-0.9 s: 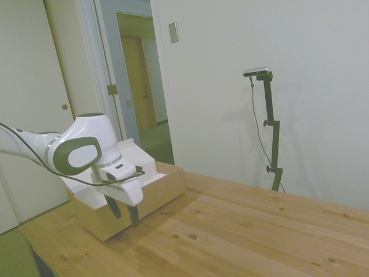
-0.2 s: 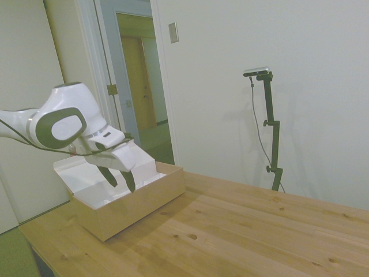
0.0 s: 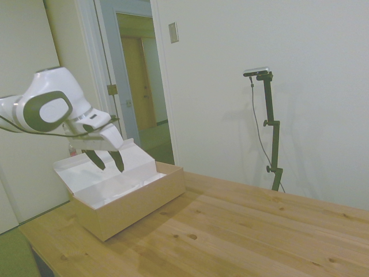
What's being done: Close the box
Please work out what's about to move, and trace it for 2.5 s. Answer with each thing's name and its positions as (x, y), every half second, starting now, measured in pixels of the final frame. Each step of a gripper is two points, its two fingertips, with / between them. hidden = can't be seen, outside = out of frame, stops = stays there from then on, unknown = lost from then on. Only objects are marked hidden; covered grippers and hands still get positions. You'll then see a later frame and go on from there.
cardboard box with hinged lid: (119, 188) (119, 188) (119, 188) (122, 191) (124, 194) (127, 197)
gripper: (119, 165)/(101, 163) (93, 136)/(75, 140) (82, 136)/(65, 142) (85, 153)/(70, 161) (102, 138)/(88, 147) (158, 148)/(139, 153)

